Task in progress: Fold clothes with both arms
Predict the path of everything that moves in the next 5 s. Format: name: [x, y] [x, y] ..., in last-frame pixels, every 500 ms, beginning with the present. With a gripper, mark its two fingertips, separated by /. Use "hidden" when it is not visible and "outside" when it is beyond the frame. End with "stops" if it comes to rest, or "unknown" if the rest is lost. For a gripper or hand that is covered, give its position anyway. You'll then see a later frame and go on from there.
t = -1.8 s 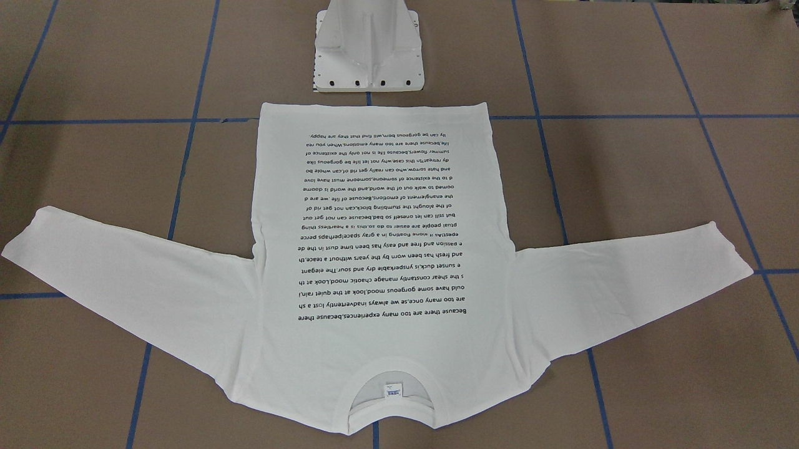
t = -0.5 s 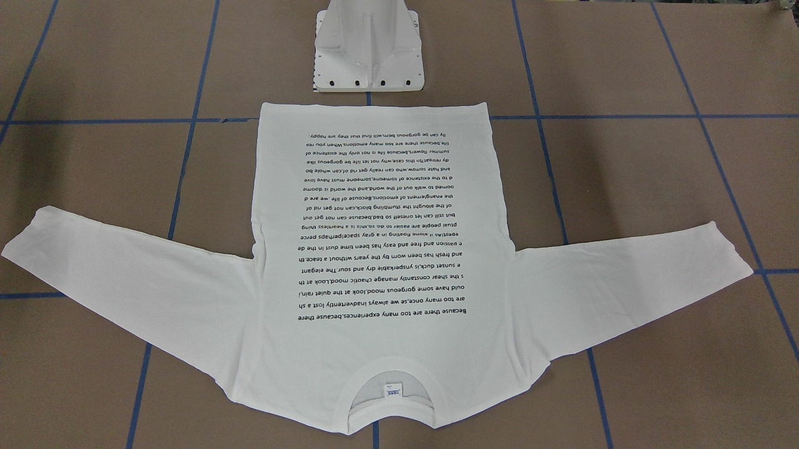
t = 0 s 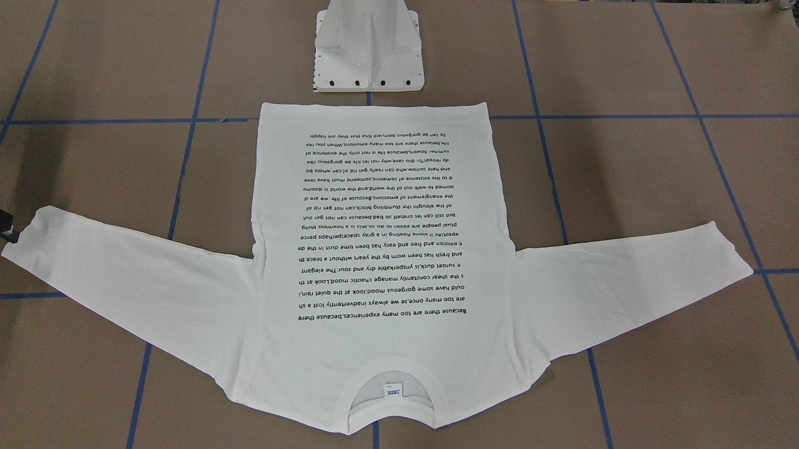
white long-sleeve shirt: [380, 276] [380, 276] [380, 276] [380, 276] [380, 276] [380, 276] [380, 276] [393, 276] [407, 276] [414, 275] [416, 274]
robot's right gripper: [14, 239]/outside [30, 250]/outside [32, 247]/outside [34, 248]/[0, 253] [33, 249]/[17, 252] [20, 251]/[18, 252] [29, 250]/[27, 251] [154, 269]/[152, 269] [323, 257]/[321, 257] [440, 241]/[439, 241] [467, 230]/[465, 231]

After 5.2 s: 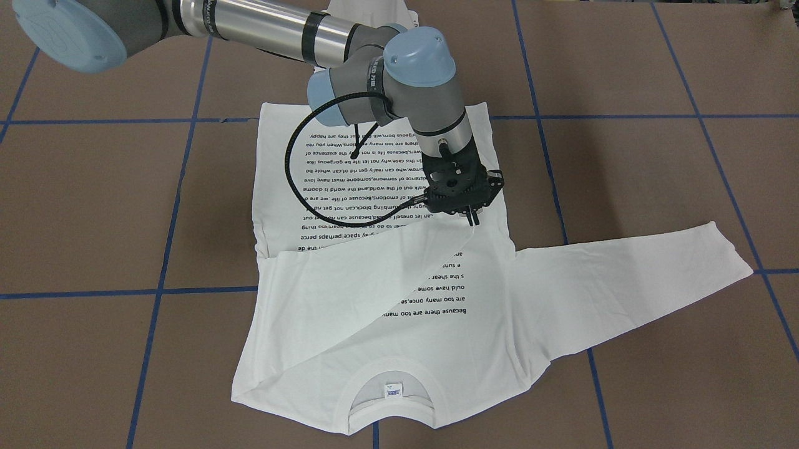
robot's left gripper: outside outside outside outside outside/[768, 233] [763, 240]/[725, 242] [752, 247]/[715, 249] [754, 253]/[718, 256] [747, 253]/[712, 256] [740, 254]/[710, 256] [729, 256]/[713, 256]
robot's right gripper: [475, 224]/[473, 225] [478, 227]/[476, 228] [506, 233]/[486, 238] [500, 230]/[452, 239] [373, 236]/[321, 238] [249, 220]/[191, 225] [220, 211]/[161, 217] stops

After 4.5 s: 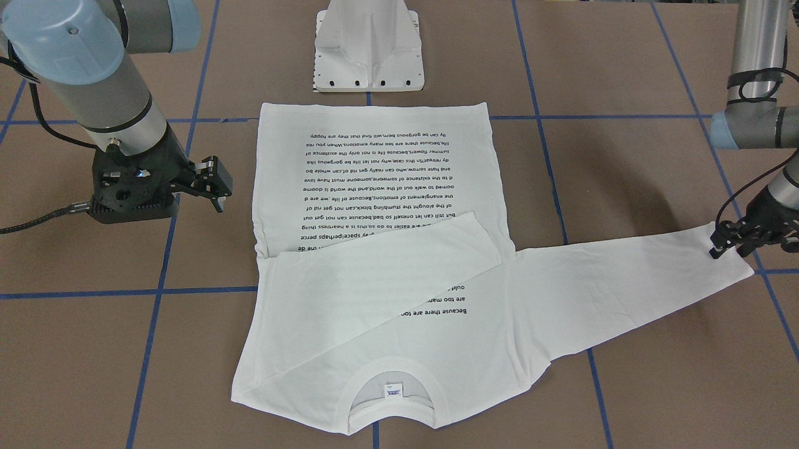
white long-sleeve shirt: [417, 273] [417, 273] [418, 273] [416, 273] [407, 273] [396, 272] [387, 269] stops
robot's left gripper: [739, 254]/[710, 256] [729, 256]/[713, 256] [712, 255]/[711, 255] [690, 259]/[689, 258] [618, 275]/[617, 275] [476, 274]/[475, 274] [362, 245]/[360, 245] [318, 205]/[317, 205] [314, 213]/[313, 213] [294, 206]/[290, 206] [307, 208]/[263, 201]
robot's right gripper: [219, 209]/[159, 215] [218, 208]/[158, 214] [215, 209]/[154, 215] [200, 203]/[141, 208] [173, 194]/[114, 199] [146, 181]/[88, 184] [136, 176]/[78, 179] [135, 176]/[77, 179] [136, 177]/[79, 179] [135, 174]/[79, 177] [141, 169]/[86, 174]

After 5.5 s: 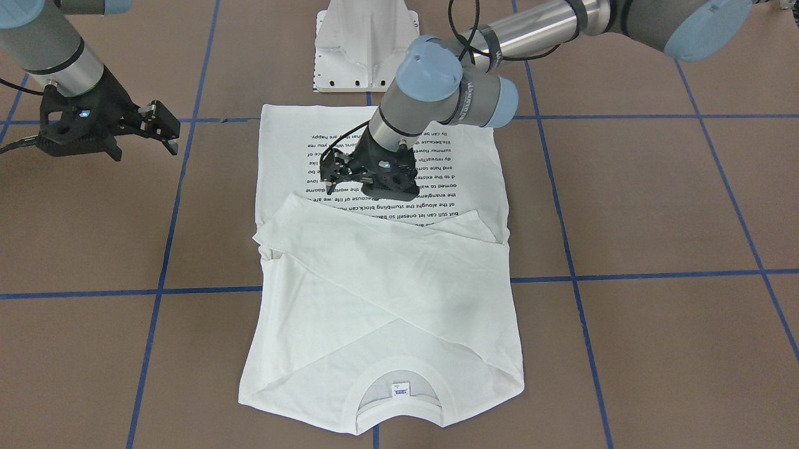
robot's left gripper: [369, 198]/[326, 192] [462, 165]/[419, 155] [521, 138]/[478, 127] [529, 131]/[487, 119] stops
robot's right gripper: [173, 153]/[121, 159] [231, 131]/[184, 134] [272, 107]/[232, 109] [288, 100]/[249, 101] [288, 106]/[250, 107] [284, 109]/[250, 109] [280, 115]/[250, 114] [279, 117]/[250, 116] [277, 118]/[252, 117] stops

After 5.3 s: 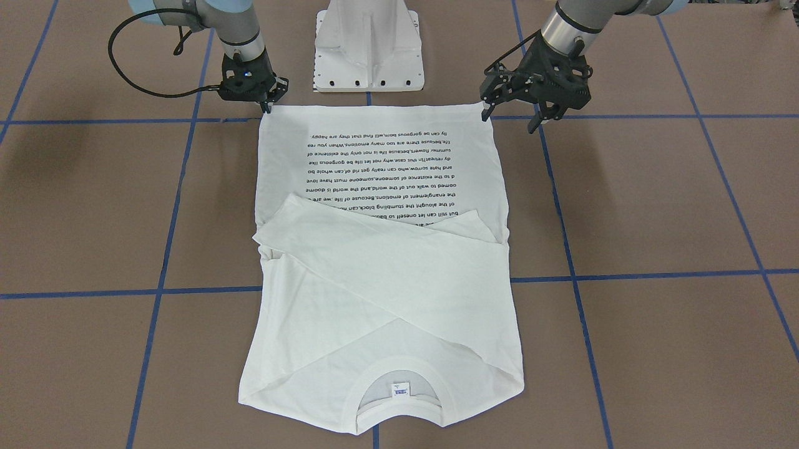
white long-sleeve shirt: [383, 268] [383, 268] [383, 268] [383, 268] [383, 268] [383, 268] [383, 268] [383, 268] [383, 266] [384, 258] [384, 248]
robot's left gripper: [526, 131]/[484, 120] [529, 137]/[487, 127] [511, 127]/[473, 124] [495, 110]/[459, 112] [494, 111]/[462, 115] [488, 108]/[462, 111] [483, 108]/[467, 111] [479, 108]/[467, 110] [473, 108]/[472, 108] [474, 93]/[473, 93] [469, 69]/[468, 69]
robot's right gripper: [268, 112]/[267, 112] [269, 112]/[268, 112] [281, 111]/[280, 111] [282, 112]/[281, 112] [282, 112]/[282, 112] [282, 113]/[282, 113] [282, 114]/[281, 114] [281, 114]/[280, 114] [281, 114]/[280, 114] [279, 107]/[278, 107] [267, 75]/[266, 75]

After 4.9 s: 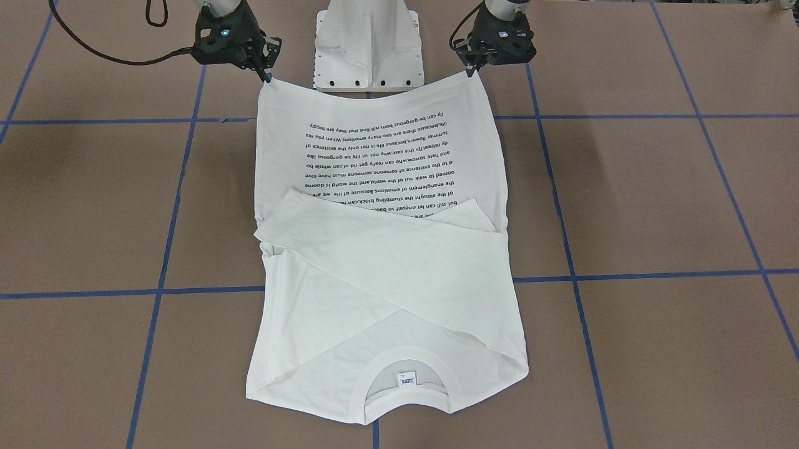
white long-sleeve shirt: [385, 252] [380, 224] [375, 196] [372, 181] [374, 205] [375, 229] [377, 242] stops
robot's left gripper: [469, 75]/[468, 75] [468, 33]/[467, 33] [467, 5]/[466, 5] [470, 29]/[469, 29] [485, 86]/[484, 86] [491, 141]/[490, 141] [506, 210]/[504, 210] [519, 244]/[518, 245] [512, 256]/[510, 256] [507, 261]/[506, 262] [512, 265]/[503, 268]
robot's right gripper: [269, 82]/[268, 82] [250, 39]/[249, 39] [243, 15]/[242, 15] [241, 47]/[240, 47] [245, 114]/[244, 114] [233, 178]/[232, 178] [232, 221]/[231, 221] [234, 254]/[233, 253] [227, 269]/[226, 269] [243, 268]/[242, 267] [256, 266]/[246, 263]

